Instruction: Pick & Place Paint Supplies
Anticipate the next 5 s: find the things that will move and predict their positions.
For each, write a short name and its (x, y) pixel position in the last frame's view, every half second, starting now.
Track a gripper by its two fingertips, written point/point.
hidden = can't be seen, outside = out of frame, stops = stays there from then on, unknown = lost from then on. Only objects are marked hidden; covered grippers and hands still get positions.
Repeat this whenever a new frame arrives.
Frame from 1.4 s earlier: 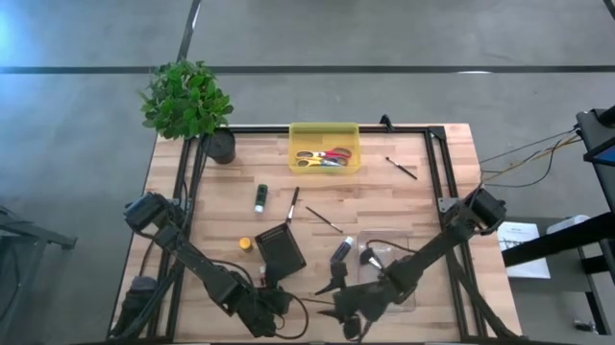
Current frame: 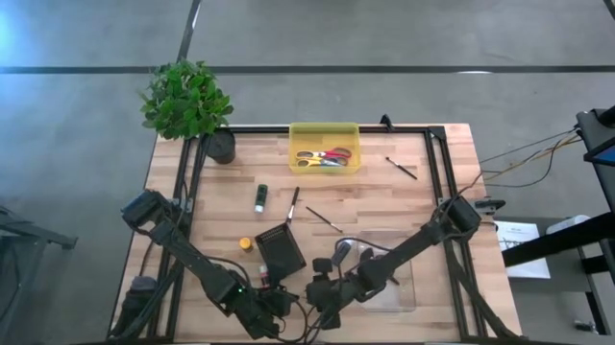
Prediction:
robot's left gripper: (299, 297)/(299, 297) (294, 298)/(294, 300) (280, 304)/(279, 307) (280, 302)/(279, 305) (285, 285)/(285, 289) (299, 250)/(299, 251) (309, 251)/(309, 251) (305, 263)/(305, 263) (306, 267)/(306, 267) (288, 251)/(288, 251) (280, 252)/(280, 252)
robot's right gripper: (307, 302)/(306, 293) (305, 301)/(305, 300) (325, 289)/(325, 289) (355, 259)/(355, 258) (362, 265)/(365, 258) (368, 282)/(372, 269) (371, 287)/(375, 275) stops

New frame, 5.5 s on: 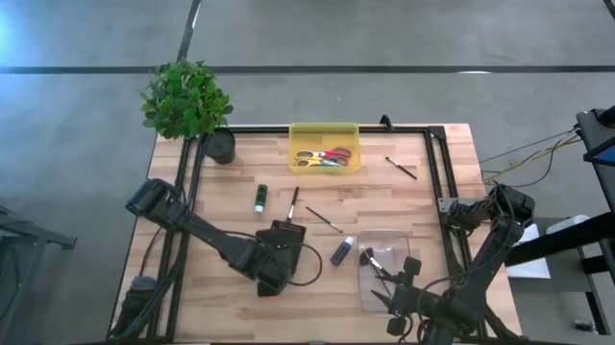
robot's left gripper: (278, 262)/(278, 262) (283, 269)/(283, 269) (286, 271)/(286, 271) (287, 266)/(287, 266) (289, 225)/(289, 225) (319, 198)/(317, 203) (331, 206)/(328, 211) (302, 233)/(296, 236) (267, 231)/(262, 234) (258, 231)/(254, 235) (262, 227)/(257, 230)
robot's right gripper: (371, 290)/(375, 277) (371, 290)/(375, 277) (371, 290)/(375, 277) (371, 290)/(375, 277) (370, 288)/(374, 275) (369, 284)/(373, 271) (374, 277)/(378, 263) (370, 219)/(376, 208) (384, 165)/(392, 158) (389, 151)/(395, 145) (382, 160)/(387, 154)

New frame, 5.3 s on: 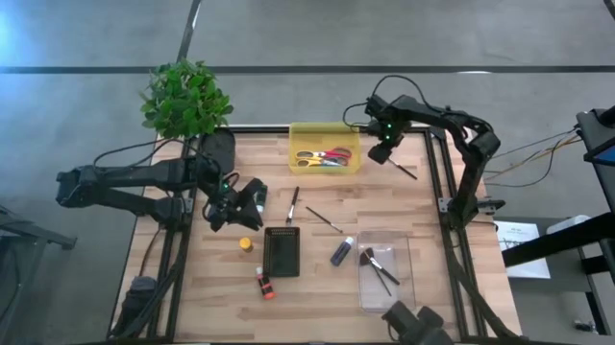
small black paintbrush: (402, 168) (402, 168) (402, 168) (399, 168) (397, 169) (394, 170) (391, 194) hidden hidden (371, 264) (370, 265)
robot's right gripper: (383, 156)/(388, 149) (387, 156)/(392, 150) (385, 162)/(390, 156) (386, 162)/(391, 156) (389, 159)/(389, 159) (381, 157)/(382, 157) (382, 183)/(383, 183) (374, 195)/(374, 195) (369, 221)/(369, 221) (374, 248)/(374, 247) (372, 250)/(376, 244)

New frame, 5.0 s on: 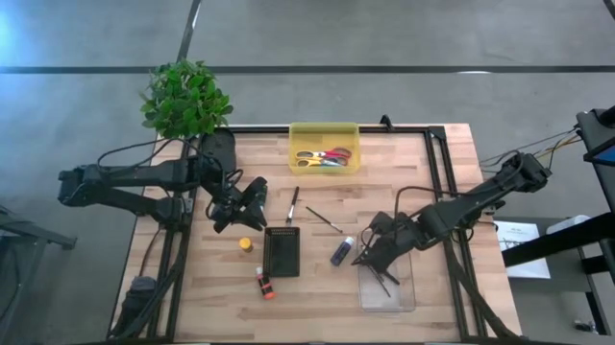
thin fine-tipped paintbrush: (325, 219) (325, 219) (325, 219) (325, 219) (325, 219) (325, 219) (323, 217) (333, 207) (359, 232) (370, 257) (372, 258)
robot's right gripper: (372, 250)/(376, 244) (347, 213)/(353, 204) (343, 211)/(348, 203) (340, 225)/(344, 217) (341, 235)/(345, 227) (339, 238)/(343, 230) (337, 234)/(337, 234) (349, 210)/(349, 210) (377, 255)/(377, 255) (392, 292)/(392, 292) (390, 278)/(390, 278)

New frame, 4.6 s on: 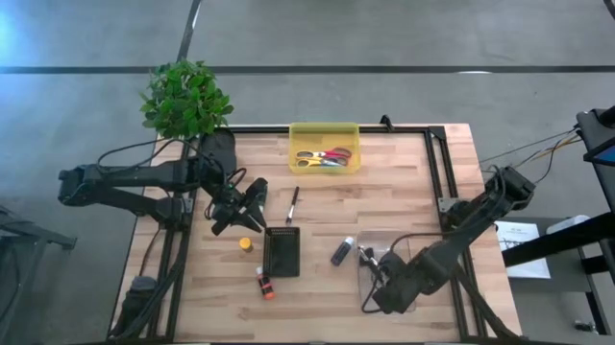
thin fine-tipped paintbrush: (371, 261) (372, 257) (369, 266) (370, 272) stops
robot's left gripper: (266, 227)/(262, 232) (266, 228)/(261, 233) (287, 198)/(285, 205) (289, 189)/(290, 195) (280, 199)/(284, 202) (284, 216)/(287, 219) (286, 222)/(290, 225) (295, 221)/(298, 224) (299, 210)/(299, 215) (302, 213)/(297, 216) (303, 221)/(298, 224)
robot's right gripper: (392, 290)/(393, 290) (390, 278)/(391, 277) (383, 278)/(392, 267) (384, 267)/(392, 256) (386, 268)/(393, 256) stops

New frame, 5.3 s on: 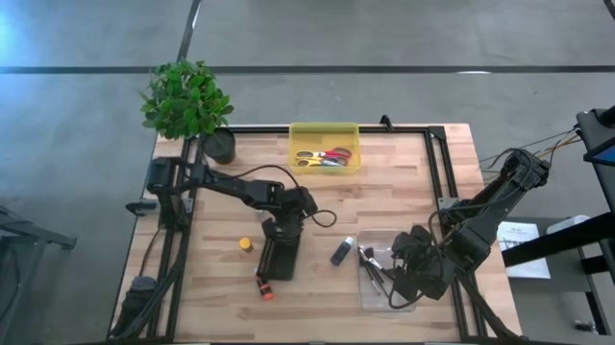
black plastic basket: (279, 255) (282, 257) (284, 259) (284, 259) (284, 259) (284, 259) (284, 259) (284, 259) (284, 259) (288, 254) (291, 247)
flat paintbrush with silver ferrule: hidden hidden hidden (338, 207) (357, 248) (368, 269) stops
robot's left gripper: (302, 225)/(298, 227) (301, 223)/(300, 223) (309, 216)/(309, 216) (343, 214)/(342, 214) (359, 255)/(359, 255) (370, 278)/(370, 278) (378, 265)/(372, 271) (330, 257)/(323, 264) (303, 253)/(303, 253) (302, 236)/(302, 236) (289, 232)/(289, 232)
robot's right gripper: (387, 271)/(392, 258) (387, 271)/(392, 257) (386, 271)/(392, 257) (390, 253)/(397, 240) (388, 228)/(397, 215) (385, 220)/(394, 207) (385, 220)/(394, 208) (384, 222)/(394, 210) (383, 226)/(392, 213) (382, 232)/(390, 219) (382, 232)/(390, 219)

